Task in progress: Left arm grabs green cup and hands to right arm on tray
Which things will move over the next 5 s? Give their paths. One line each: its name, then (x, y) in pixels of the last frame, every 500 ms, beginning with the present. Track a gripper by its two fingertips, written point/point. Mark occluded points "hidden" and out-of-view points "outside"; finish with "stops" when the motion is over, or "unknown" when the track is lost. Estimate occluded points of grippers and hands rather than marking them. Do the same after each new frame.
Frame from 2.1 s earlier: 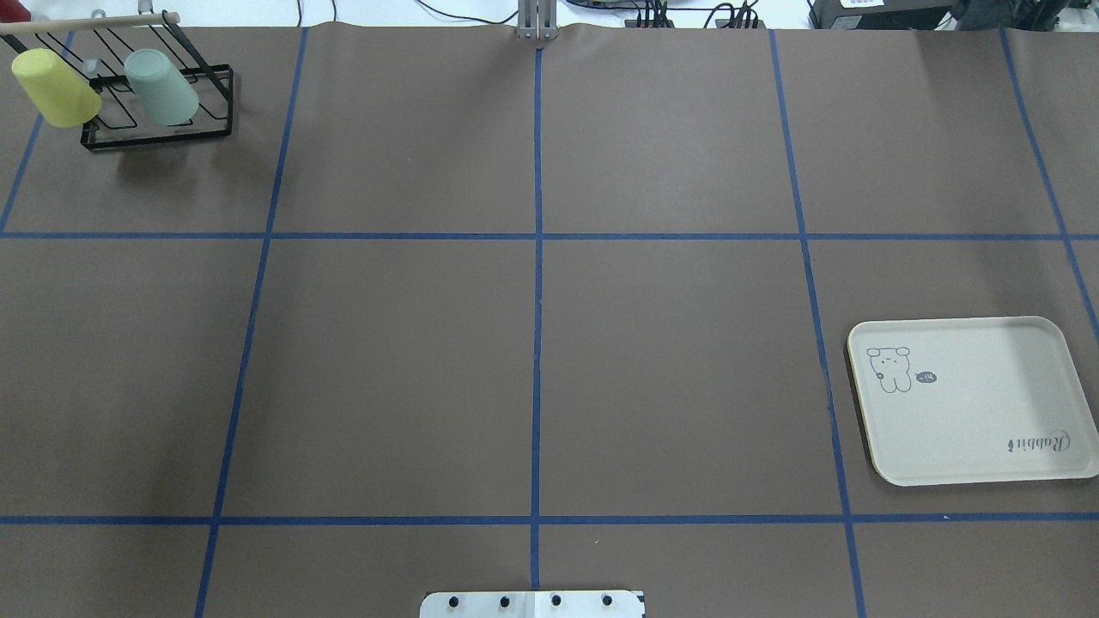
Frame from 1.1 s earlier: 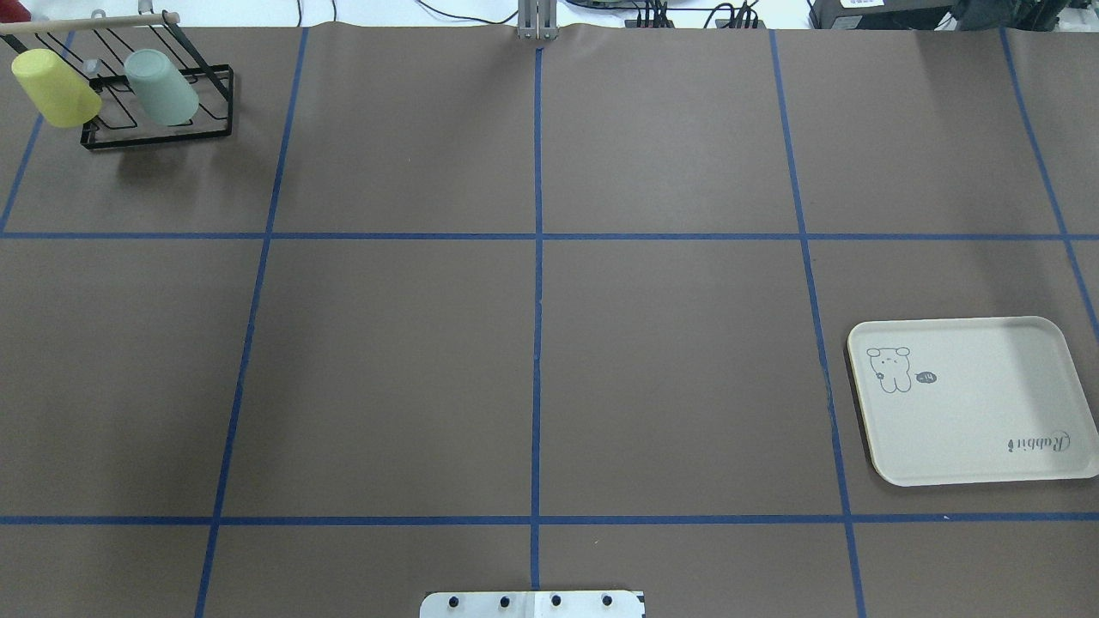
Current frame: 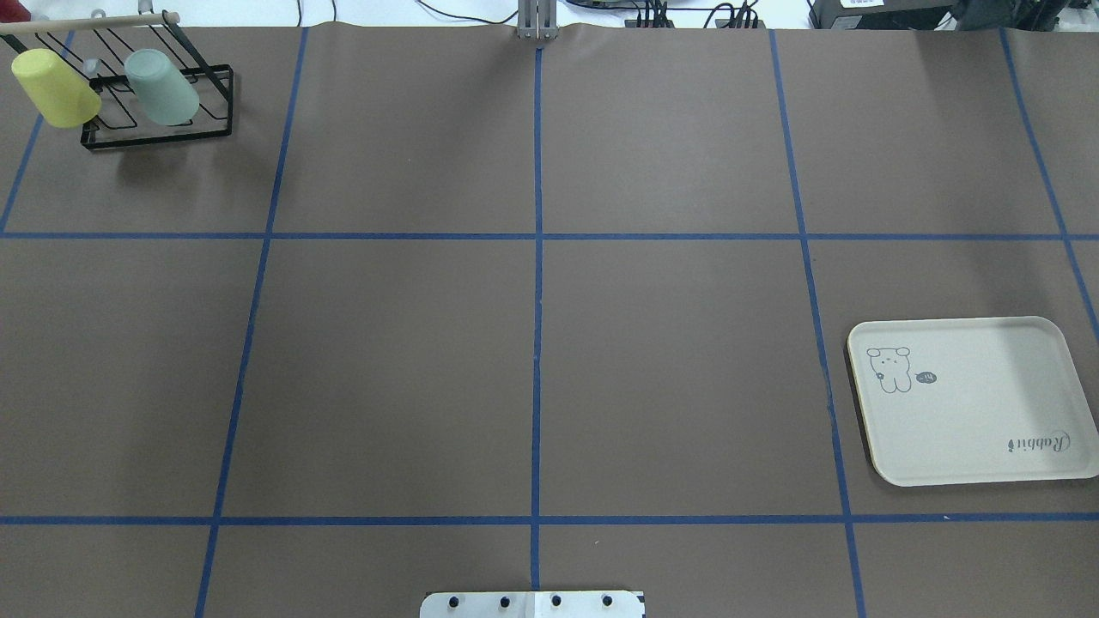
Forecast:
robot's left gripper: outside outside/(68, 107) (62, 88)/(133, 79) (94, 88)/(164, 77) (114, 76)/(183, 67) (123, 86)/(192, 81) (118, 89)/(187, 88) (118, 82)/(187, 81) (116, 72)/(186, 71) stops

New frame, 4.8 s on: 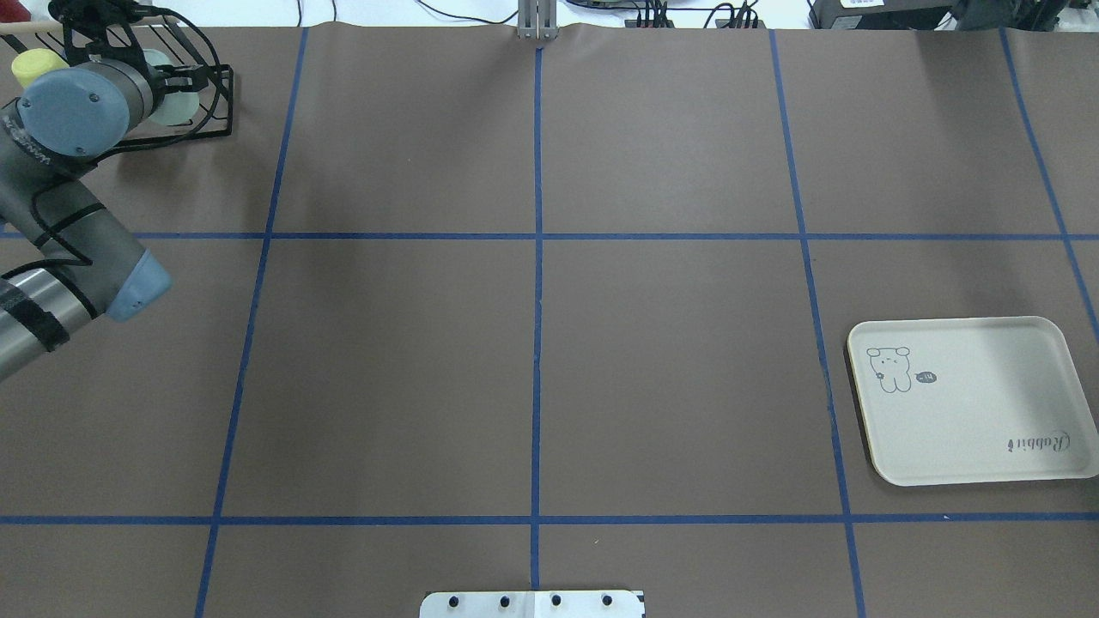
pale green cup: (165, 86) (160, 84) (150, 70) (141, 54) (128, 30) (116, 3) (166, 14) (240, 48) (333, 105) (425, 163) (451, 165)
robot's left gripper: (121, 73)/(187, 71) (126, 69)/(179, 67) (112, 44)/(161, 43) (102, 21)/(152, 21) (90, 9)/(142, 9) outside outside (226, 56)/(253, 20) (330, 114)/(340, 63) (410, 188)/(414, 128) (451, 196)/(452, 131)
robot's right gripper: outside outside outside outside outside outside (1088, 162)/outside (958, 125)/(1009, 135) (819, 104)/(861, 136) (695, 129)/(739, 164) (622, 166)/(666, 192)

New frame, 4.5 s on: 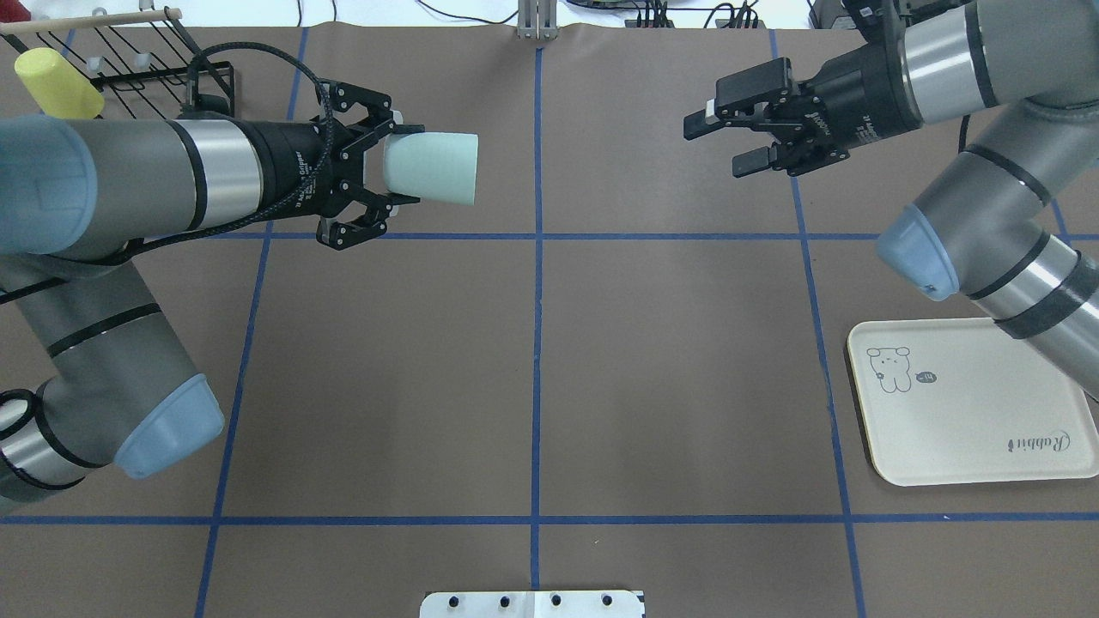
pale green cup: (431, 166) (453, 165) (474, 163) (496, 161) (496, 159) (502, 158) (507, 168) (511, 177) (514, 187) stops
robot's left gripper: (414, 190)/(418, 130) (453, 196)/(453, 130) (477, 204)/(474, 134) (486, 205)/(475, 135) (489, 207)/(473, 140) (496, 208)/(479, 141) (501, 213)/(485, 146) (511, 232)/(497, 165) (511, 241)/(497, 176) stops
robot's right gripper: (689, 131)/(733, 166) (617, 169)/(661, 194) (589, 180)/(629, 202) (582, 177)/(618, 197) (579, 174)/(616, 195) (576, 181)/(613, 201) (572, 186)/(607, 205) (570, 187)/(605, 205) (586, 193)/(619, 211) (594, 194)/(627, 212) (584, 192)/(618, 210)

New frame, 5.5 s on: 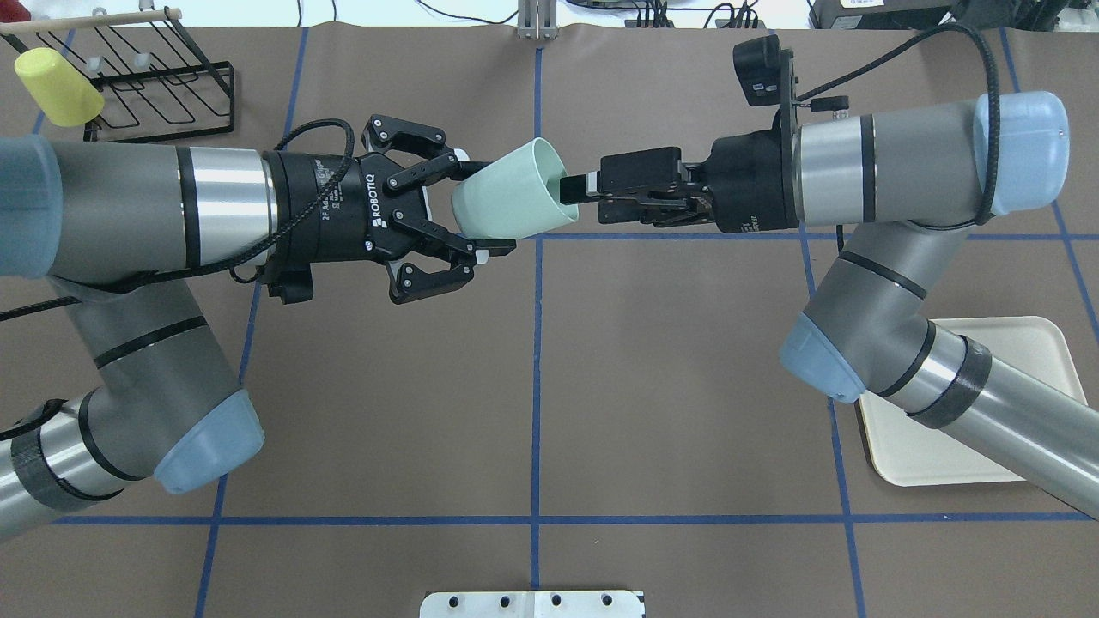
pale green cup: (517, 192) (517, 191) (516, 193) (514, 195) (514, 196) (516, 198) (519, 199) (590, 161) (664, 122) (748, 127) (832, 132)
robot's left gripper: (511, 242)/(497, 176) (512, 241)/(498, 175) (512, 242)/(497, 176) (510, 242)/(496, 176) (510, 242)/(497, 176) (505, 257)/(486, 161) (502, 257)/(484, 161) (472, 260)/(460, 167) (443, 230)/(435, 137) (403, 188)/(409, 97) (352, 145)/(378, 67)
robot's right gripper: (565, 190)/(600, 209) (547, 193)/(582, 212) (545, 202)/(566, 213) (551, 208)/(555, 210) (550, 207)/(555, 210) (552, 207)/(554, 208) (563, 199)/(564, 200) (609, 170)/(611, 171) (707, 121)/(708, 122) (813, 99)/(814, 100) (873, 107)/(875, 107)

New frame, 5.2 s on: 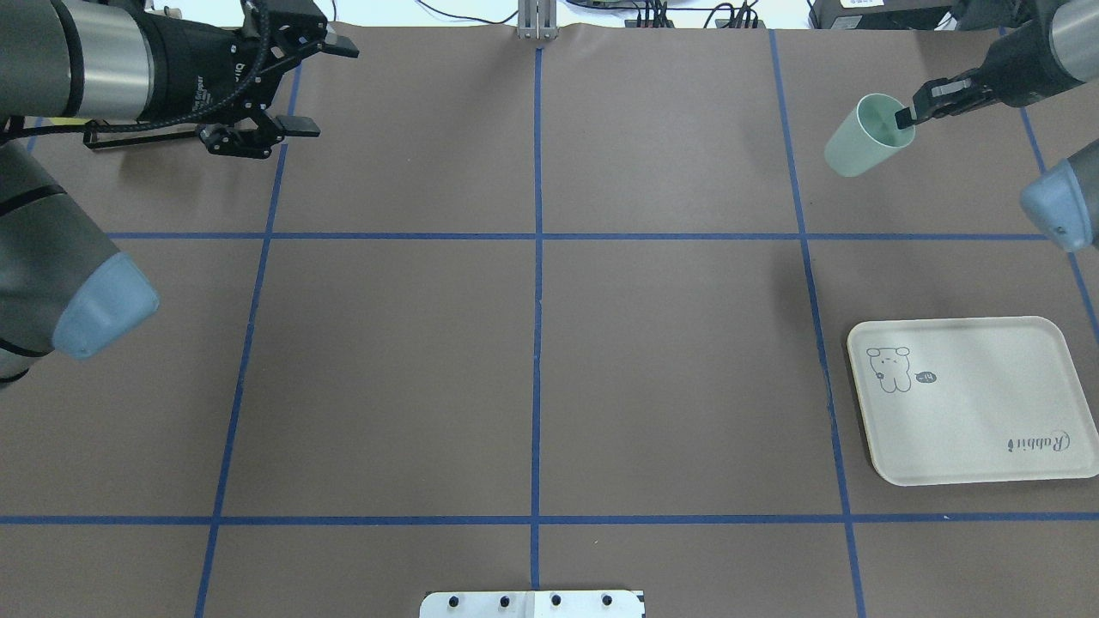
pale green cup: (869, 134) (949, 200) (1013, 288) (1001, 361) (1011, 378) (1006, 388) stops
robot's left gripper: (318, 125)/(353, 53) (246, 93)/(292, 31) (194, 106)/(243, 51) (176, 112)/(224, 57) (148, 109)/(198, 58) (68, 127)/(128, 99) (40, 134)/(102, 108) outside/(44, 145) outside outside outside
robot's right gripper: (901, 122)/(902, 122) (977, 180)/(979, 180) (1055, 274)/(1058, 273) (1030, 342)/(1032, 341) (1039, 362)/(1041, 361) (1034, 371)/(1036, 370) (1018, 377)/(1043, 364) (1024, 366)/(1076, 345) (1070, 333)/outside outside outside

